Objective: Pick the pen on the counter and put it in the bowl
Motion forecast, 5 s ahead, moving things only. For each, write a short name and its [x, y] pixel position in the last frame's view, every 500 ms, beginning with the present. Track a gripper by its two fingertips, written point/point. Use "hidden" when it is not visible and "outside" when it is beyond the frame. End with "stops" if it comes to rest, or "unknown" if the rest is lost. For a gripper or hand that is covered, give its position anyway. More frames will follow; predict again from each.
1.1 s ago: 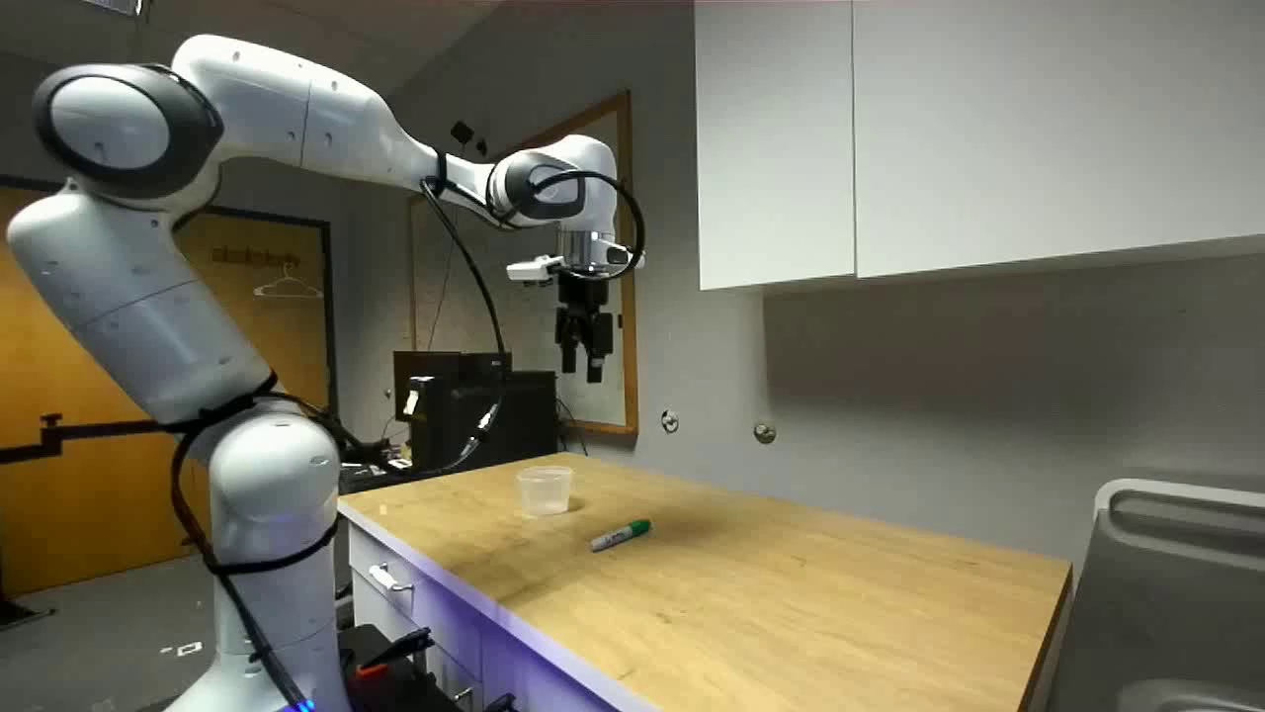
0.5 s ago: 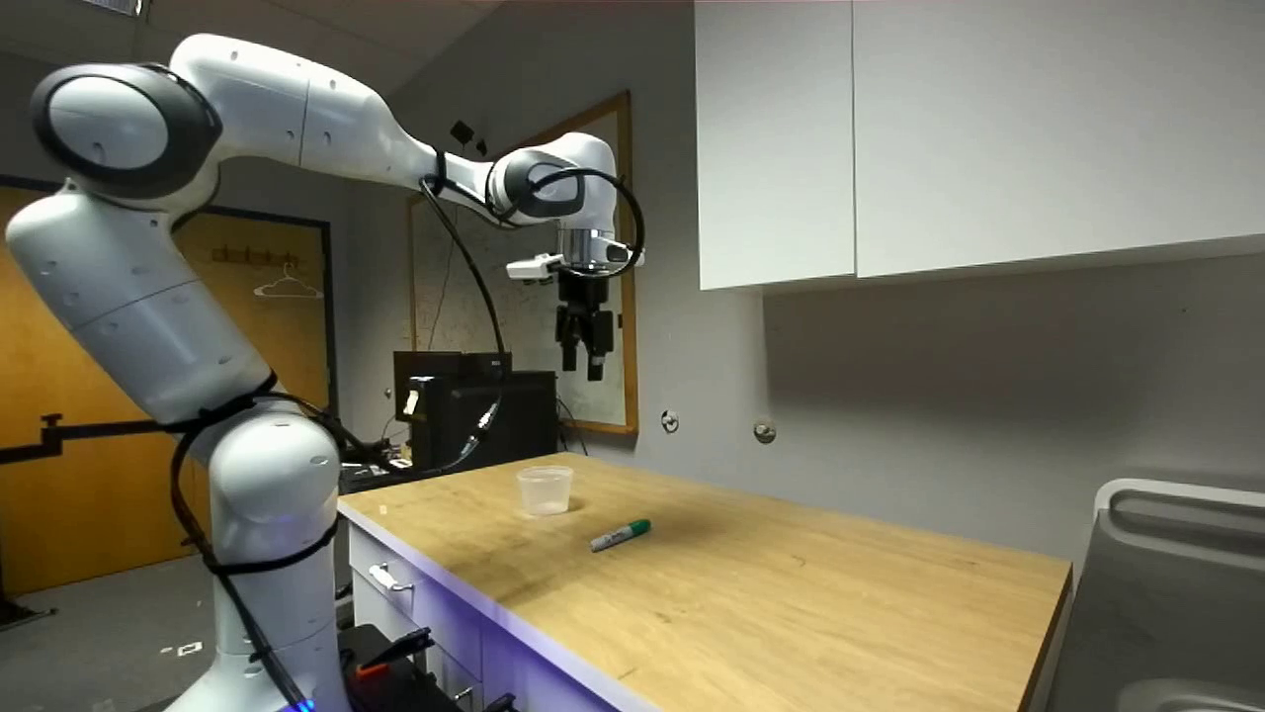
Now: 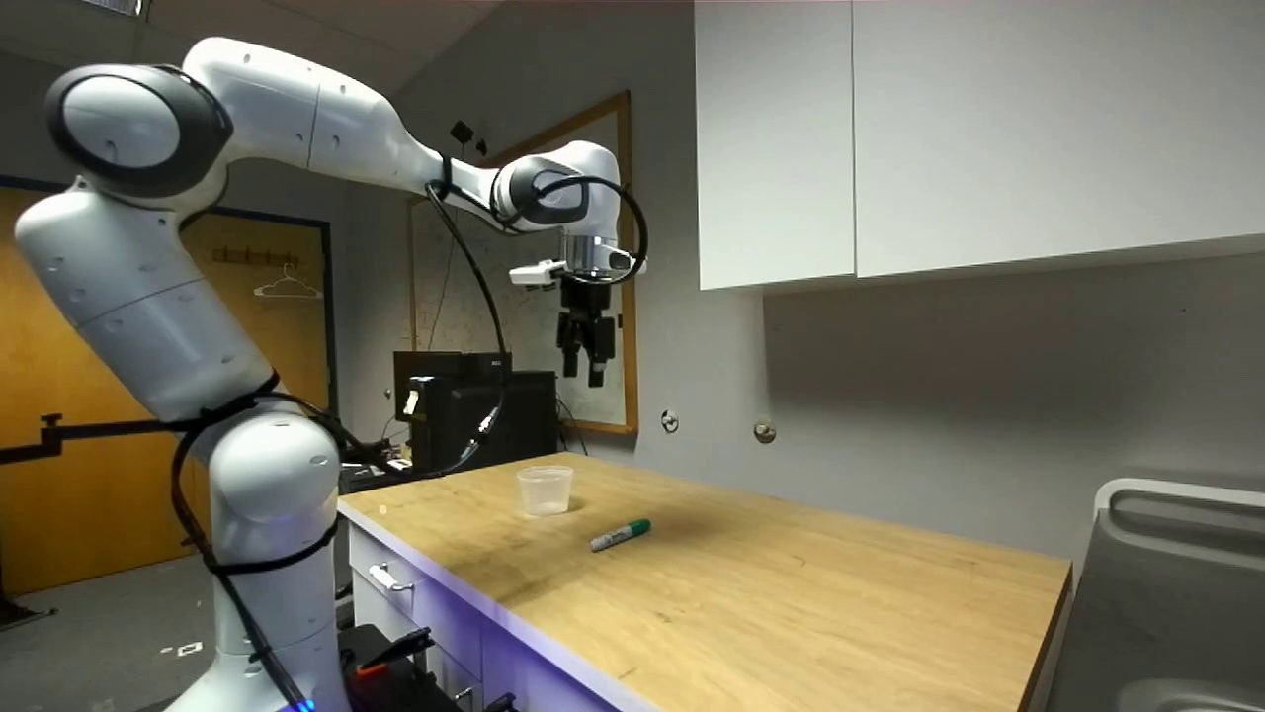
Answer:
green-capped marker pen: [621, 536] [621, 536] [621, 536] [621, 536] [621, 536] [621, 536] [621, 536] [625, 525] [620, 475] [604, 438] [593, 436]
gripper: [596, 385]/[572, 376] [617, 421]/[590, 413] [630, 469]/[600, 460] [635, 507]/[605, 495] [641, 522]/[611, 510] [641, 532]/[609, 519] [634, 541]/[612, 532] [626, 533]/[620, 530] [622, 479]/[617, 478] [607, 433]/[603, 432] [596, 428]/[593, 427]

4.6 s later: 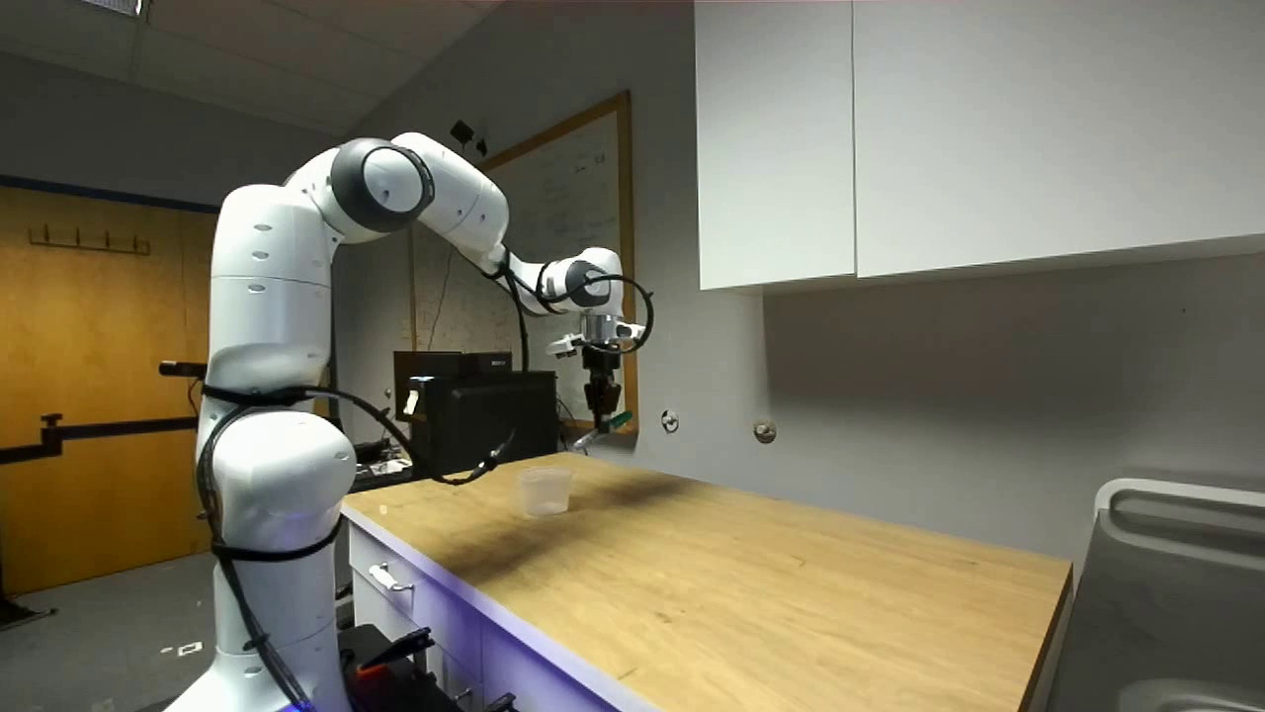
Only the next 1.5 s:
green-capped marker pen: [601, 431] [591, 438] [580, 444] [568, 456]
gripper: [604, 430]/[601, 429] [594, 430]/[591, 429] [582, 442]/[579, 441] [571, 453]/[568, 453]

